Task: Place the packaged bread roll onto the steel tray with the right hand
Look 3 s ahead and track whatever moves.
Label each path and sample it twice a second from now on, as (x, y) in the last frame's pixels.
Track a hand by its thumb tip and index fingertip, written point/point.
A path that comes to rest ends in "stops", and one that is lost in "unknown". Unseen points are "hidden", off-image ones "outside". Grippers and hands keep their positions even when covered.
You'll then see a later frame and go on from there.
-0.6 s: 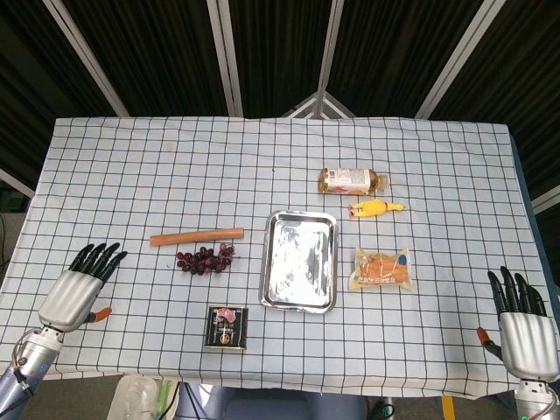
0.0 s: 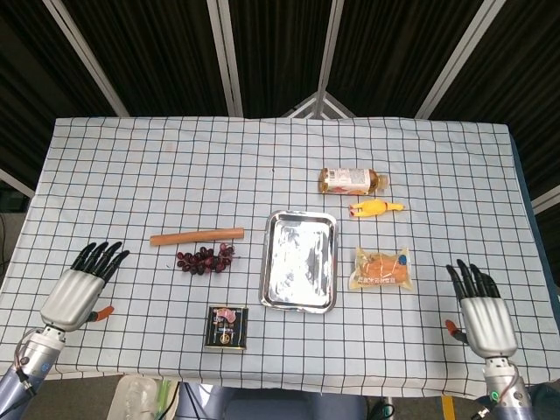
packaged bread roll: (381, 269) (381, 269) (379, 267) (353, 264) (310, 260) (293, 260) (293, 259)
left robot hand: (113, 308)/(129, 252) (110, 304)/(124, 248) (109, 303)/(123, 246) stops
right robot hand: (447, 321)/(448, 266) (385, 297)/(378, 248) (375, 282)/(369, 244) (346, 276)/(341, 246) (299, 274)/(290, 242) (286, 274)/(279, 239) (297, 276)/(292, 234)

